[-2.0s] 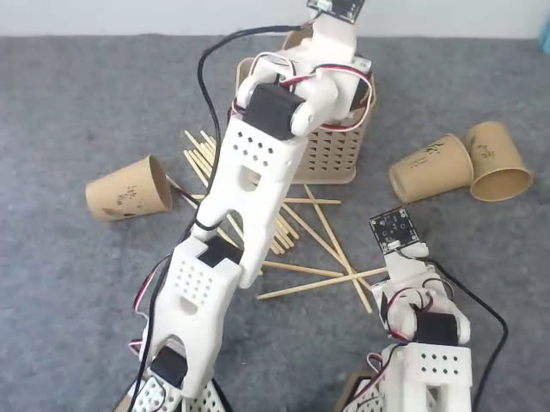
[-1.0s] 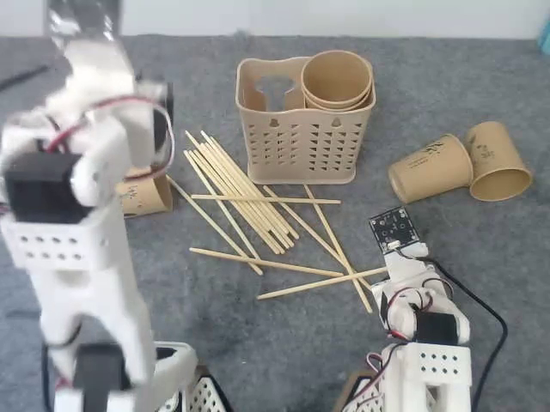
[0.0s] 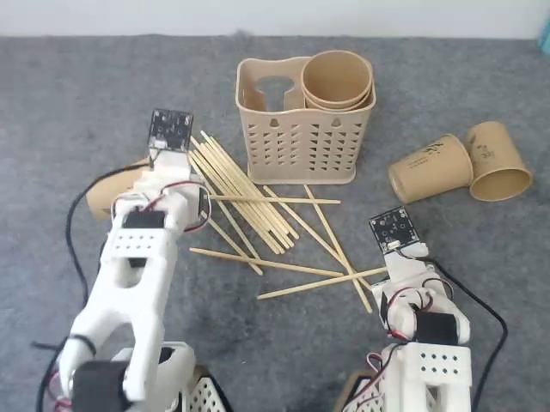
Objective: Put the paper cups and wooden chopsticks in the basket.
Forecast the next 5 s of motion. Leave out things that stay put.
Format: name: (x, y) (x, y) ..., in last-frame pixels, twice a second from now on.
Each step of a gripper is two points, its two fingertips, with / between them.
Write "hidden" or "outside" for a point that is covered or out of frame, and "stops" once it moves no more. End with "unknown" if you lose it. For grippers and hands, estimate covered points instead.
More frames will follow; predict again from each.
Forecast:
brown paper cup: (131, 190) (94, 181) hidden hidden (48, 160) (48, 160) (48, 160) (62, 143) (76, 127) (228, 63) (304, 46)
left gripper: (156, 191)/(176, 196) (111, 186)/(124, 186) (68, 178)/(80, 175) (47, 169)/(58, 167) (30, 161)/(41, 158) (33, 154)/(57, 149) (57, 154)/(86, 154) (80, 137)/(99, 136) (103, 120)/(112, 118) (246, 65)/(258, 61) (316, 49)/(328, 46)

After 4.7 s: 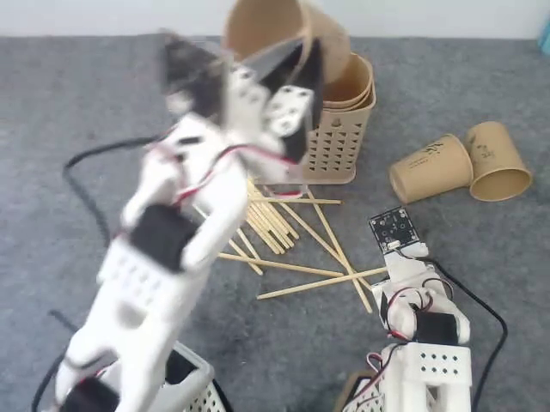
brown paper cup: (289, 38) (315, 51) (331, 70) (333, 90) stops
brown paper cup: (432, 169) (432, 169) (432, 169) (432, 169) (432, 169) (432, 169) (432, 169) (423, 172) (414, 175) (397, 184) (385, 198)
left gripper: (303, 43)/(317, 39) (325, 53)/(336, 52) (325, 68)/(361, 81) (266, 108)/(328, 134) (155, 199)/(170, 194) (174, 232)/(184, 229) stops
right gripper: (407, 280)/(416, 277) (407, 280)/(416, 277) (407, 280)/(416, 277) (409, 280)/(417, 278) (416, 282)/(425, 281) (457, 256)/(466, 257) (486, 196)/(495, 198) (469, 182)/(479, 184) (452, 168)/(462, 169) (431, 174)/(444, 175) (415, 188)/(432, 185)

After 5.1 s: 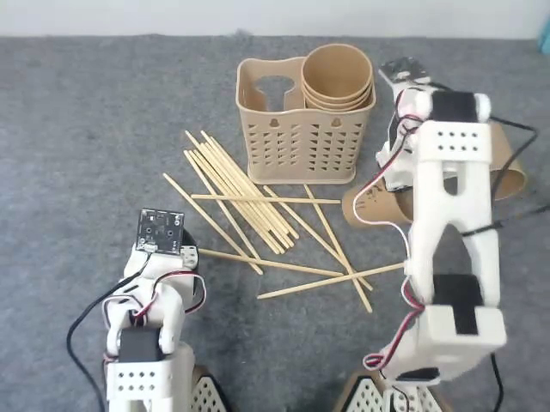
brown paper cup: (383, 202) (411, 206) (412, 207) (411, 207) (411, 207) (404, 206) (386, 202) (366, 197) (351, 208) (341, 225) (348, 243)
right gripper: (412, 191)/(430, 186) (418, 201)/(436, 197) (437, 202)/(454, 199) (439, 211)/(456, 208) (440, 210)/(458, 207) (444, 209)/(461, 206) (431, 207)/(450, 205) (399, 201)/(416, 199) (358, 217)/(375, 212) (363, 223)/(381, 215) (374, 246)/(394, 237)

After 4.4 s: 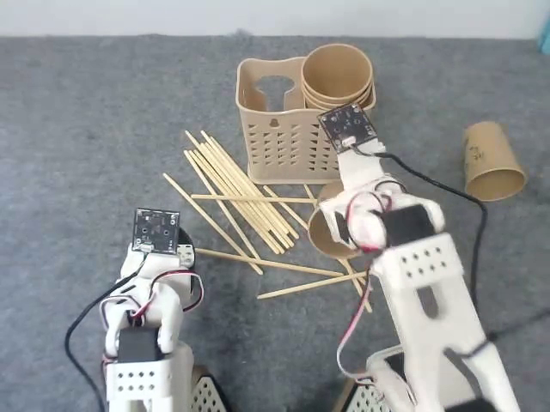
brown paper cup: (339, 221) (346, 240) (351, 250) (351, 250) (362, 247) (380, 236) (383, 193) (421, 124) (403, 68) (358, 65) (343, 73)
wooden chopstick: (336, 280) (332, 286) stops
right gripper: (361, 218)/(378, 211) (372, 242)/(391, 233) (377, 252)/(395, 241) (370, 250)/(385, 239) (377, 250)/(390, 242) (402, 236)/(410, 233) (411, 194)/(418, 193) (449, 132)/(457, 132) (437, 82)/(445, 82) (396, 77)/(404, 76) (388, 89)/(405, 87)

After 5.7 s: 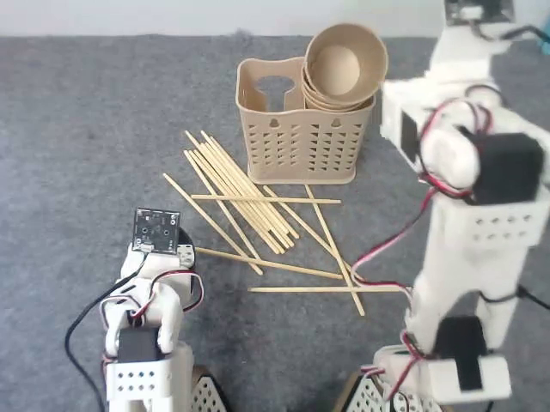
brown paper cup: (344, 68) (342, 68) (340, 71) (337, 78) (334, 84) stops
brown paper cup: hidden hidden (493, 163) (493, 163) (493, 163) (493, 163) (492, 163) (494, 163) (496, 170) (495, 181) (467, 192)
right gripper: (406, 99)/(443, 97) (393, 104)/(428, 102) (391, 110)/(425, 108) (407, 117)/(440, 117) (423, 125)/(455, 125) (472, 176)/(497, 172) (493, 204)/(516, 199) (501, 204)/(522, 200) (509, 195)/(527, 194) (518, 189)/(533, 191) (486, 194)/(504, 194)

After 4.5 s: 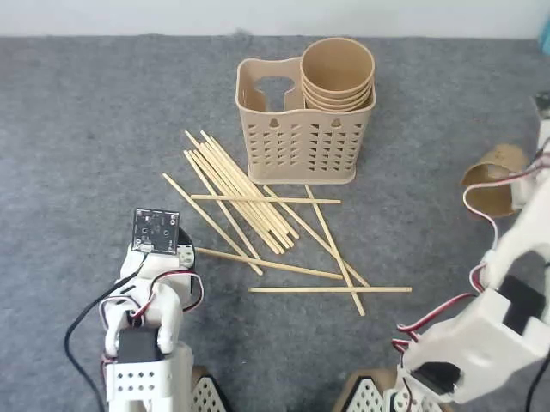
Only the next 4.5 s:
brown paper cup: (495, 181) (467, 192) (446, 185) (392, 194) (386, 229) (386, 229) (409, 222) (444, 209) (450, 177) (443, 154)
right gripper: (518, 189)/(533, 191) (486, 194)/(504, 194) (469, 179)/(487, 181) (448, 162)/(468, 165) (439, 181)/(459, 182) (383, 233)/(402, 227) (397, 234)/(411, 224) (440, 218)/(452, 209) (457, 182)/(466, 177) (468, 156)/(476, 155)

